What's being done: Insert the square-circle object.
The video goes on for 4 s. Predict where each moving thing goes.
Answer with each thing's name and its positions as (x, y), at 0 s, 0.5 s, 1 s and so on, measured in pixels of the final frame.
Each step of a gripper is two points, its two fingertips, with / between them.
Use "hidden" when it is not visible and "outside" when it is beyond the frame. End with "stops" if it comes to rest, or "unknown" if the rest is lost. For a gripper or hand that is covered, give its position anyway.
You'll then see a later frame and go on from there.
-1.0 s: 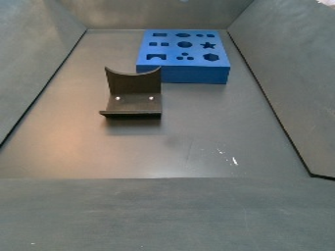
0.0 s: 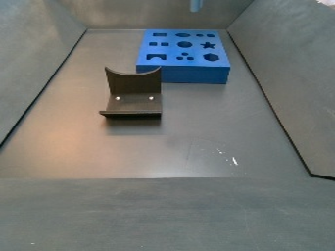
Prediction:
light blue square-circle peg: (196, 5) (201, 8) (206, 10) (204, 12) (204, 12) (209, 13) (208, 14) (207, 16) (206, 18)
robot gripper: outside outside outside outside outside outside outside (210, 4)/(208, 3) (209, 12)/(207, 9)

